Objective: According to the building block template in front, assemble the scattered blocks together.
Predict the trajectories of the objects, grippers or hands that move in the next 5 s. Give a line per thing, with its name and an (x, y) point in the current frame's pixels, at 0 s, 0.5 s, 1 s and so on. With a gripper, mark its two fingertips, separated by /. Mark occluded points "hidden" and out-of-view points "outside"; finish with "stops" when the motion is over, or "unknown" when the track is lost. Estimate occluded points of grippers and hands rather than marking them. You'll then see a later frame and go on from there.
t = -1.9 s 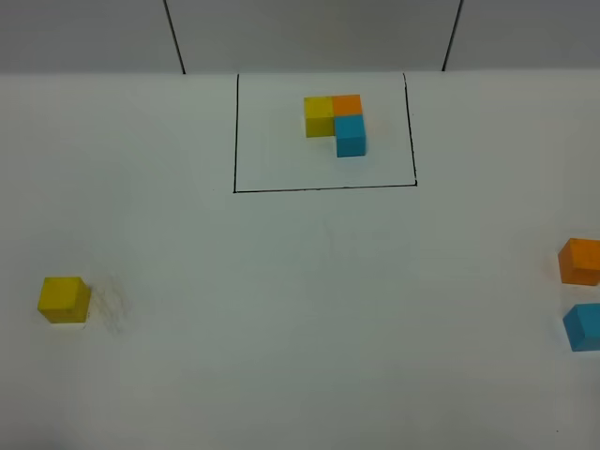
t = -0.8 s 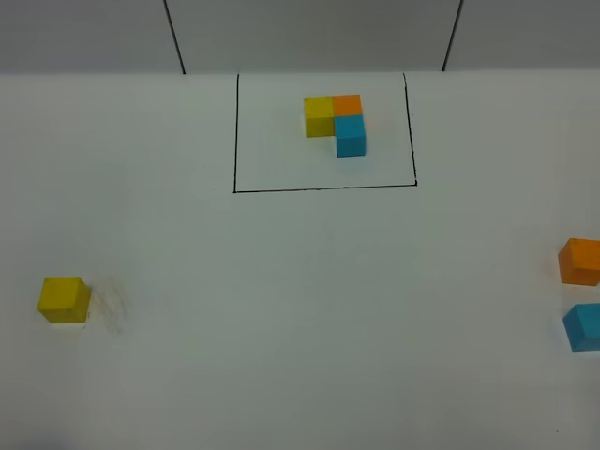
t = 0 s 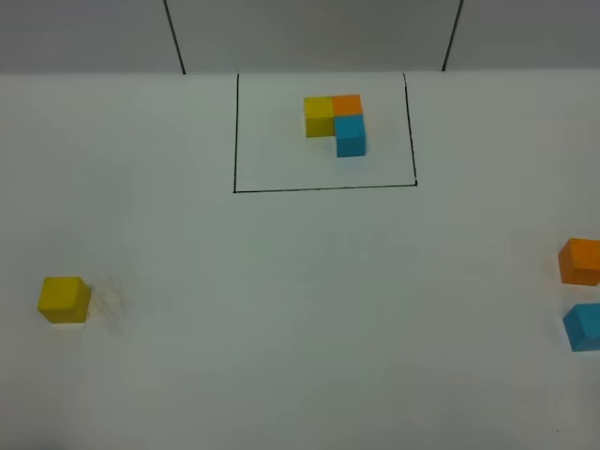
left gripper: outside outside outside outside outside outside outside (34, 305)/(60, 300) (43, 303)/(68, 299) (53, 302)/(77, 299) (58, 303)/(80, 299)

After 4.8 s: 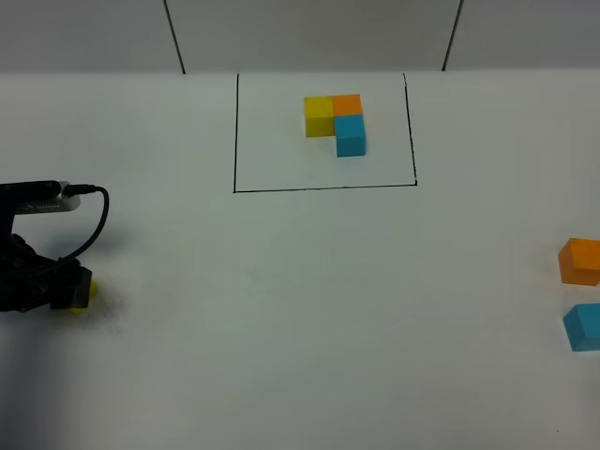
yellow block: (72, 293) (67, 284) (68, 278) (59, 263) (70, 270) (95, 281) (133, 261) (179, 246) (212, 244) (244, 243) (247, 251)
left gripper: (60, 305)/(82, 302) (52, 299)/(75, 294) (50, 297)/(75, 290) (48, 287)/(57, 266) (63, 298)/(54, 264) (87, 307)/(73, 274) (126, 287)/(112, 254) (173, 270)/(161, 237) (206, 266)/(198, 232) (239, 261)/(234, 227) (240, 268)/(236, 235)

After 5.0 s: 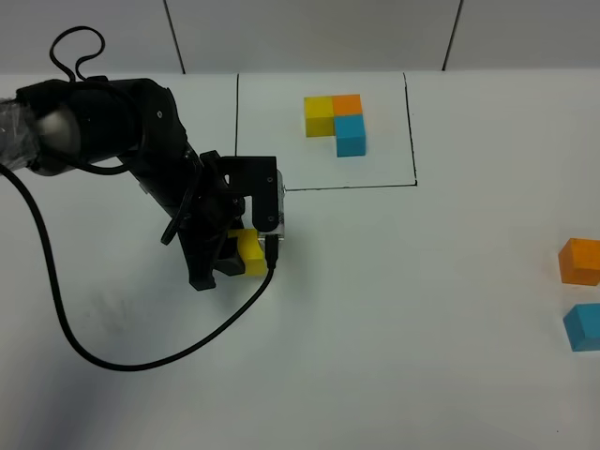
yellow block: (247, 252) (256, 261) stops
left gripper: (240, 269)/(236, 235) (248, 277)/(245, 243) (249, 280)/(246, 246) (250, 282)/(247, 243) (250, 283)/(247, 241) (252, 289)/(251, 230) (253, 271)/(251, 218) (254, 243)/(251, 195) (256, 226)/(256, 183) (246, 206)/(280, 193) (183, 192)/(221, 176)

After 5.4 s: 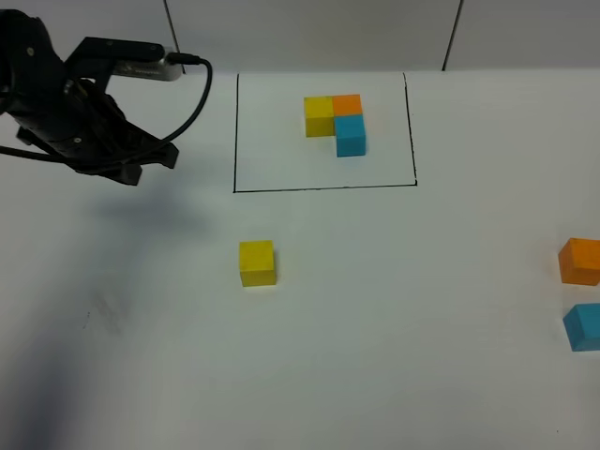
left gripper: (133, 182)/(173, 163) (53, 225)/(85, 202) (0, 307)/(3, 284) outside outside outside outside outside outside outside outside

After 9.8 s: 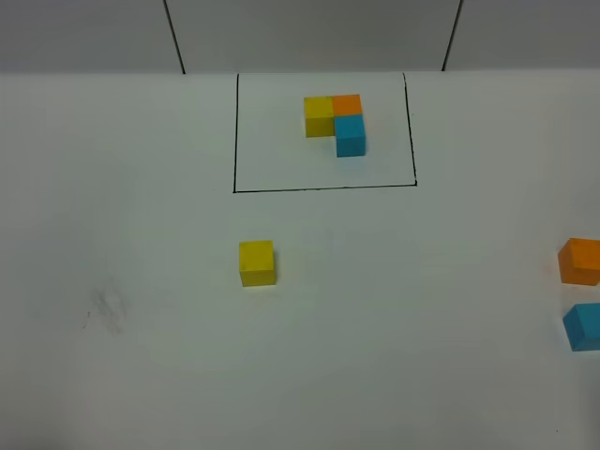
orange block: (582, 262) (582, 262) (582, 262) (582, 262) (582, 262) (582, 262) (582, 262) (580, 260) (579, 260) (584, 235) (594, 237)
right gripper: outside outside outside (556, 280)/(541, 249) (549, 277)/(539, 240) (550, 280)/(542, 241) (546, 282)/(539, 245) (552, 280)/(546, 244) (558, 279)/(551, 243) (568, 258)/(558, 219) (581, 265)/(568, 234)

